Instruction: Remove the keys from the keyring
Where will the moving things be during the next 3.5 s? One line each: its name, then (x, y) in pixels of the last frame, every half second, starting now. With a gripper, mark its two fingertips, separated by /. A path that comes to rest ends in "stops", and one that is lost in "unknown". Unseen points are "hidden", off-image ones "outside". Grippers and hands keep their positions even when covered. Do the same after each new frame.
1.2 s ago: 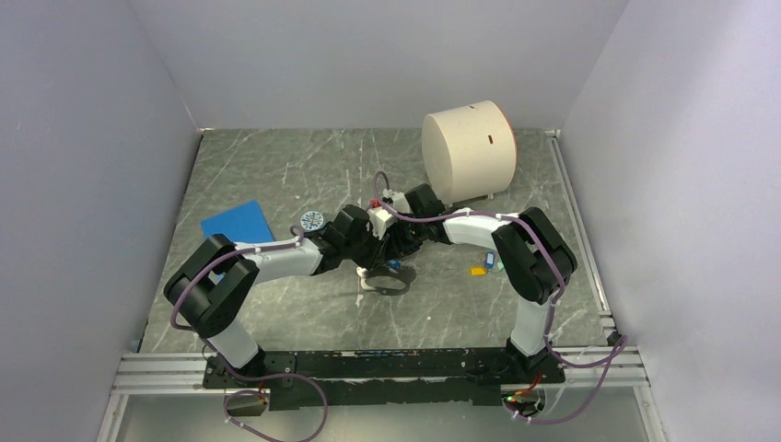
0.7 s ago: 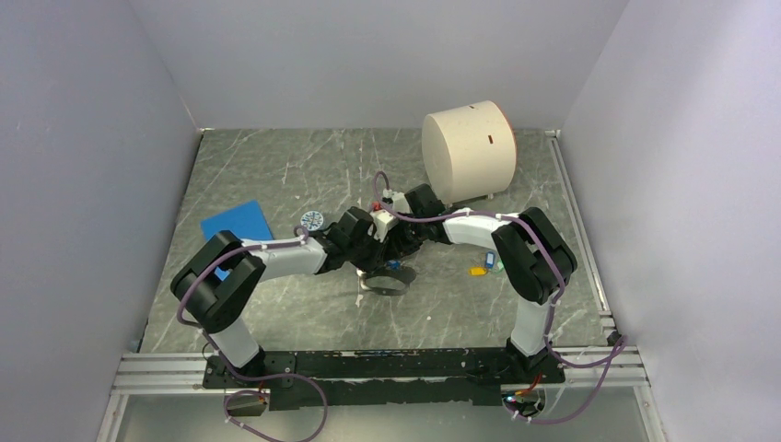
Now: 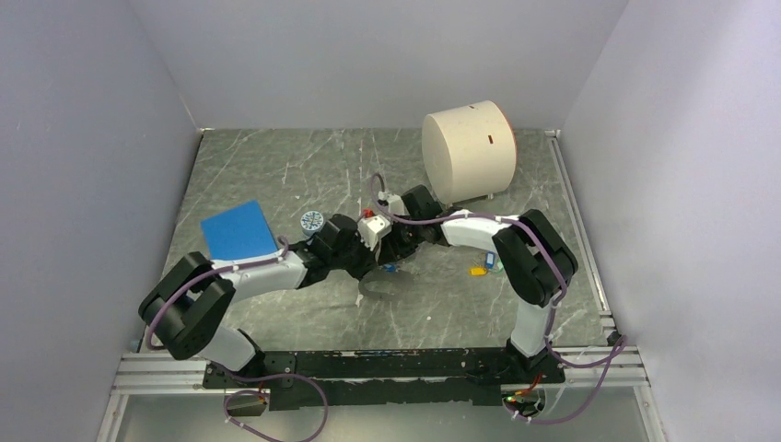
large flat metal keyring: (383, 281) (386, 283) (378, 284) (371, 284) (367, 286) stops
key with blue tag: (389, 267) (390, 266) hidden hidden hidden hidden hidden (476, 263)
robot's left gripper: (377, 266)/(377, 266) (375, 267)/(375, 267) (371, 259)/(371, 259) (358, 266)/(358, 266) (351, 272)/(356, 274) (317, 255)/(340, 260) (259, 242)/(294, 244) (223, 247)/(260, 251)
robot's right gripper: (380, 262)/(384, 259) (380, 262)/(385, 259) (389, 258)/(394, 255) (425, 235)/(431, 234) (475, 241)/(482, 242) (475, 251)/(491, 256) (479, 227)/(512, 239) (555, 228)/(593, 238)

